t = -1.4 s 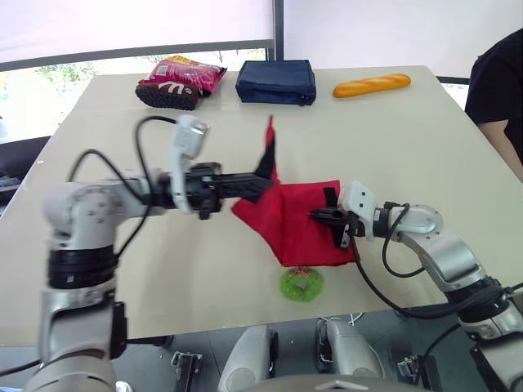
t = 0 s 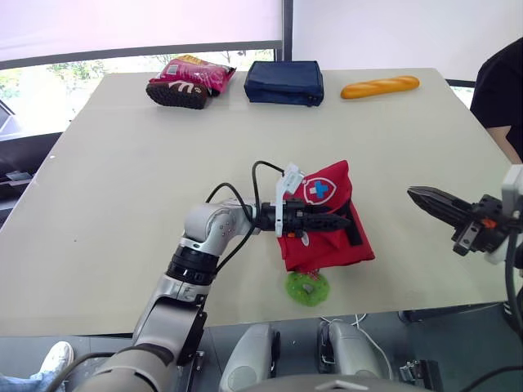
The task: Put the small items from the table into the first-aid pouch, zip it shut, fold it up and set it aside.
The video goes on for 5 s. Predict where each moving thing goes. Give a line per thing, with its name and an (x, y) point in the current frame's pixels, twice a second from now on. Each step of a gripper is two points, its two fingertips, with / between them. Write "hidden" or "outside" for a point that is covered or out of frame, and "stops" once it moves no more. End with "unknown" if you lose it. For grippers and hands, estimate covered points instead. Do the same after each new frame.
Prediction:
red first-aid pouch: (324, 220) (324, 220) (324, 221) (321, 223) (318, 222) (320, 221) (318, 223) (311, 221) (377, 178) (429, 146) (430, 146)
green wreath zipper charm: (307, 287) (308, 289) (307, 290) (303, 288) (302, 287) (304, 280) (304, 282) (299, 283) (336, 209) (364, 153) (364, 153)
left gripper: (350, 220)/(351, 224) (345, 217)/(350, 229) (334, 216)/(342, 236) (301, 214)/(302, 242) (264, 193)/(265, 234) (259, 182)/(261, 226) (247, 179)/(249, 226) (246, 179)/(247, 228) (247, 150)/(254, 197) (239, 143)/(253, 182) (226, 165)/(244, 195)
right gripper: (407, 192)/(409, 189) (373, 196)/(375, 192) (347, 205)/(348, 202) (351, 226)/(353, 224) (355, 189)/(357, 186) (336, 192)/(338, 189) (336, 213)/(347, 201) (328, 217)/(334, 214) (389, 181)/(394, 184) (437, 168)/(458, 172) (436, 189)/(484, 191)

